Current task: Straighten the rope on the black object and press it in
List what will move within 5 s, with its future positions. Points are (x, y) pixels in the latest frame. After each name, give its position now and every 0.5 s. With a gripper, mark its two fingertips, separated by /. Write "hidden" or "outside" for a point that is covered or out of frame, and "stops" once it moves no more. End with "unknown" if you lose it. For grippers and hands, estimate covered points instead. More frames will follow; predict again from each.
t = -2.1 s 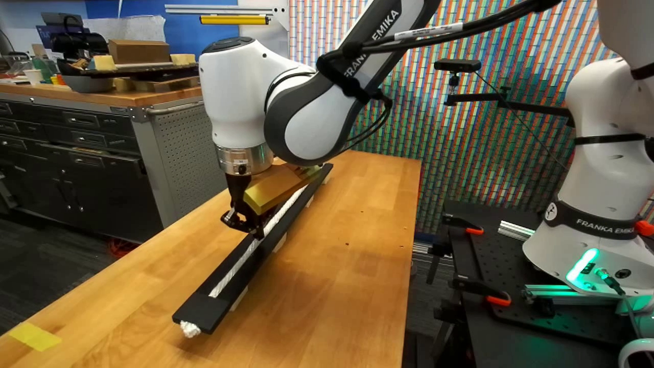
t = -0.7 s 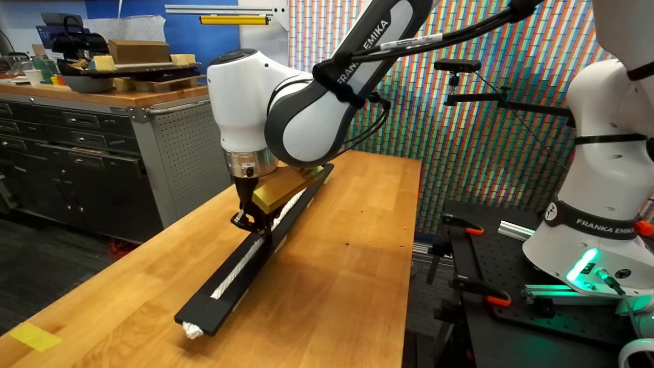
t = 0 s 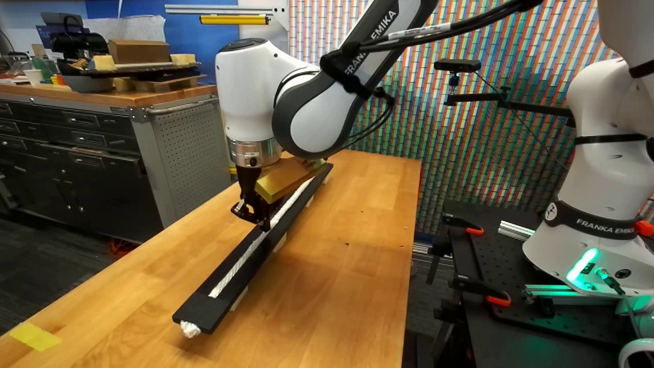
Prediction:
gripper: (265, 228)/(265, 229) (272, 217)/(272, 218) (277, 222)/(277, 222) (278, 223)/(278, 223) (277, 222)/(277, 222) (276, 211)/(276, 211) (278, 206)/(277, 206) (282, 210)/(282, 210) (283, 212)/(283, 212) (283, 208)/(282, 208) (284, 202)/(284, 202)

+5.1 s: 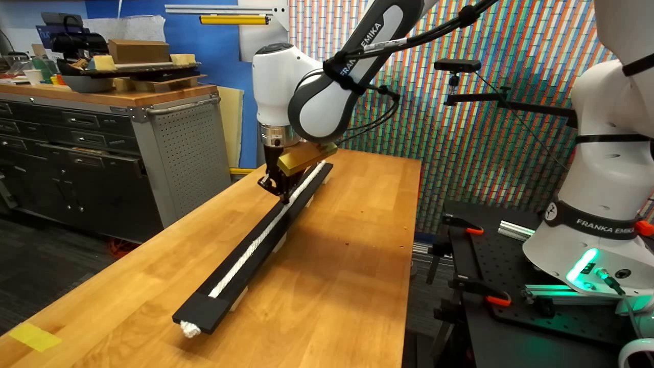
gripper: (285, 202)/(285, 202) (288, 205)/(288, 205) (288, 205)/(288, 205) (288, 197)/(288, 197) (291, 189)/(291, 189) (293, 197)/(293, 197) stops

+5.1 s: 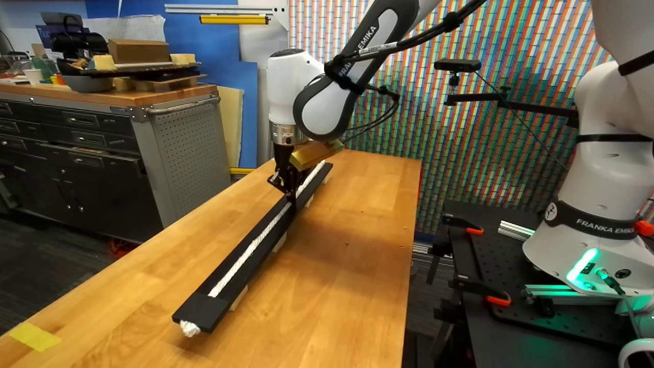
gripper: (292, 201)/(291, 201) (292, 196)/(291, 196) (293, 193)/(293, 193) (296, 195)/(296, 195) (296, 195)/(296, 195) (297, 194)/(297, 194) (299, 190)/(299, 190) (302, 190)/(302, 190) (302, 190)/(302, 191) (302, 187)/(302, 187) (304, 184)/(303, 184)

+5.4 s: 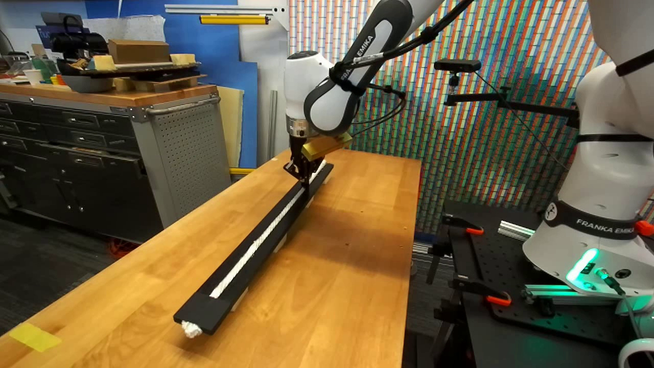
gripper: (305, 186)/(305, 186) (305, 186)/(305, 186) (305, 178)/(305, 178) (307, 177)/(307, 177) (310, 181)/(310, 181) (310, 181)/(310, 181) (310, 171)/(310, 171) (311, 167)/(310, 167) (314, 173)/(314, 173) stops

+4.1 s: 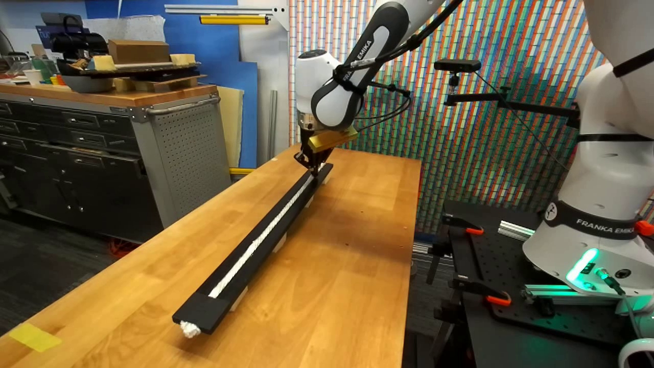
gripper: (315, 175)/(314, 175) (314, 176)/(314, 176) (313, 172)/(313, 172) (313, 163)/(313, 163) (316, 167)/(315, 167) (317, 172)/(317, 172) (317, 170)/(317, 170) (317, 162)/(317, 162) (319, 163)/(319, 163) stops

